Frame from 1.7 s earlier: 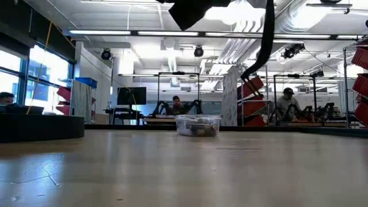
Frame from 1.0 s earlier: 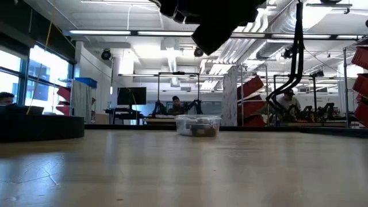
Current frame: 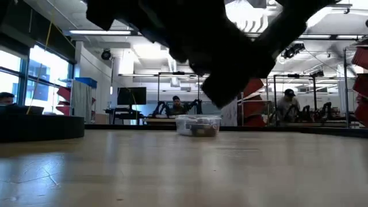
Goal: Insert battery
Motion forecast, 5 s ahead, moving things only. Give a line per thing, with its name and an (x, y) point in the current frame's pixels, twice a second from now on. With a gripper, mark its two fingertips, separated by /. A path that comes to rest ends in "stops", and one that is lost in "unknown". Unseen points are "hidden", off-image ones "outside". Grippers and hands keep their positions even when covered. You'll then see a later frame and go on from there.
black flashlight with lanyard: (243, 66) (227, 48) (214, 30) (212, 22) (208, 21) (210, 24) (239, 44) (252, 56) (241, 74) (236, 79) (219, 68)
left gripper: (266, 74)/(252, 74) (245, 60)/(234, 60) (229, 44)/(220, 44) (229, 34)/(217, 35) (225, 33)/(214, 33) (229, 36)/(217, 37) (260, 51)/(247, 53) (273, 62)/(259, 63) (264, 81)/(250, 82) (254, 87)/(242, 87) (233, 83)/(224, 81)
right gripper: (269, 41)/(260, 46) (252, 19)/(257, 30) (236, 0)/(252, 16) (223, 2)/(237, 16) (217, 5)/(231, 10) (221, 5)/(231, 9) (262, 23)/(256, 26) (273, 30)/(265, 34) (266, 47)/(259, 51) (267, 48)/(262, 54) (235, 22)/(252, 39)

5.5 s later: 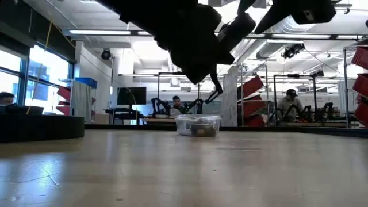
black flashlight with lanyard: (218, 47) (216, 40) (215, 39) (225, 39) (237, 40) (246, 36) (255, 40) (263, 45) (271, 49) (262, 95) (262, 90)
left gripper: (233, 60)/(223, 60) (233, 52)/(222, 52) (232, 50)/(221, 51) (245, 48)/(232, 49) (260, 44)/(246, 48) (279, 34)/(258, 41) (286, 38)/(265, 45) (290, 46)/(272, 51) (294, 53)/(278, 57) (281, 103)/(268, 102) (286, 95)/(268, 95)
right gripper: (239, 13)/(256, 33) (230, 11)/(246, 28) (228, 12)/(242, 26) (243, 14)/(247, 23) (261, 15)/(255, 20) (271, 7)/(263, 14) (279, 7)/(271, 14) (287, 9)/(280, 16) (296, 12)/(289, 17) (269, 23)/(281, 36) (259, 41)/(277, 51)

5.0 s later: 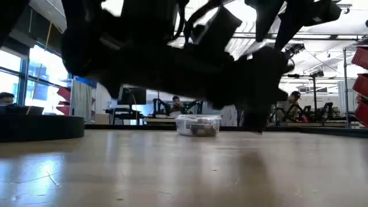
black flashlight with lanyard: (262, 90) (263, 85) (264, 81) (267, 81) (280, 79) (287, 97) (279, 104) (276, 101) (273, 98) (266, 101) (265, 102)
left gripper: (286, 95)/(268, 95) (283, 88)/(266, 90) (285, 84)/(267, 86) (289, 83)/(271, 86) (306, 77)/(287, 82) (313, 98)/(297, 102) (306, 108)/(289, 108) (301, 102)/(284, 104) (297, 97)/(279, 100) (286, 102)/(269, 103) (286, 103)/(268, 105)
right gripper: (259, 41)/(277, 51) (265, 49)/(279, 63) (267, 50)/(276, 59) (272, 50)/(277, 57) (293, 48)/(283, 51) (285, 38)/(308, 43) (274, 45)/(296, 51) (274, 49)/(288, 53) (273, 54)/(281, 55) (272, 62)/(276, 63) (266, 69)/(272, 71)

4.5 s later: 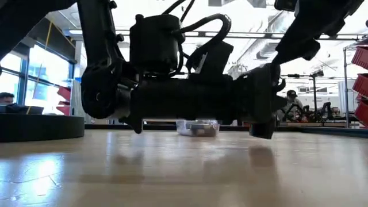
black flashlight with lanyard: (266, 101) (265, 102) (272, 98) (283, 91) (295, 74) (307, 51) (308, 68) (275, 100) (264, 107) (261, 108) (258, 108)
left gripper: (286, 102)/(269, 103) (286, 103)/(268, 105) (295, 97)/(276, 100) (310, 87)/(290, 92) (330, 66)/(305, 75) (353, 39)/(322, 53) (349, 62)/(322, 70) (300, 104)/(281, 104) (284, 113)/(268, 112) (279, 114)/(264, 113) (275, 115)/(261, 114)
right gripper: (272, 62)/(276, 63) (266, 69)/(272, 71) (270, 67)/(273, 70) (279, 59)/(277, 63) (292, 39)/(286, 44) (308, 9)/(298, 17) (285, 16)/(292, 11) (282, 42)/(285, 54) (275, 55)/(283, 69) (264, 63)/(282, 75) (256, 71)/(281, 81)

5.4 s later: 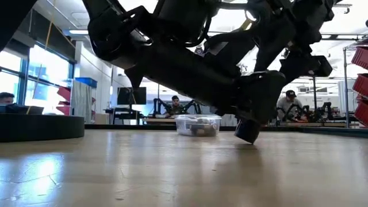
black flashlight with lanyard: (258, 108) (258, 108) (278, 98) (273, 99) (268, 99) (263, 100) (263, 103) (261, 105) (260, 107) (269, 107) (286, 101)
left gripper: (275, 115)/(261, 114) (275, 115)/(261, 114) (301, 102)/(284, 103) (296, 104)/(279, 104) (290, 107)/(273, 105) (284, 109)/(267, 106) (282, 111)/(267, 109) (279, 113)/(264, 111) (277, 115)/(263, 113) (290, 113)/(274, 112) (317, 103)/(298, 106)
right gripper: (256, 75)/(278, 84) (265, 78)/(273, 83) (289, 70)/(282, 74) (283, 62)/(282, 70) (277, 55)/(282, 66) (271, 47)/(282, 62) (261, 58)/(283, 72) (262, 66)/(281, 81) (265, 74)/(278, 85) (280, 77)/(281, 83) (294, 67)/(302, 72)

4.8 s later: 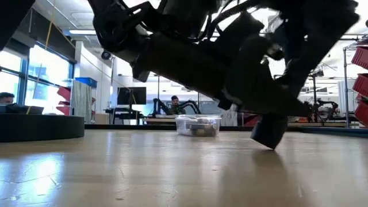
black flashlight with lanyard: (282, 105) (293, 94) (281, 104) (279, 104) (278, 105) (277, 105) (273, 103) (271, 100) (274, 100) (281, 100) (283, 100)
left gripper: (309, 110)/(291, 110) (329, 93)/(308, 100) (311, 110)/(291, 109) (307, 111)/(288, 110) (305, 111)/(287, 110) (303, 111)/(285, 110) (299, 110)/(281, 108) (295, 108)/(278, 105) (299, 107)/(282, 105) (307, 103)/(292, 105) (311, 96)/(301, 107)
right gripper: (296, 77)/(288, 79) (292, 53)/(322, 60) (269, 36)/(292, 30) (257, 37)/(272, 36) (251, 38)/(261, 39) (265, 45)/(277, 50) (283, 58)/(301, 72) (275, 63)/(292, 80) (282, 68)/(287, 76) (292, 71)/(285, 73) (293, 67)/(282, 70)

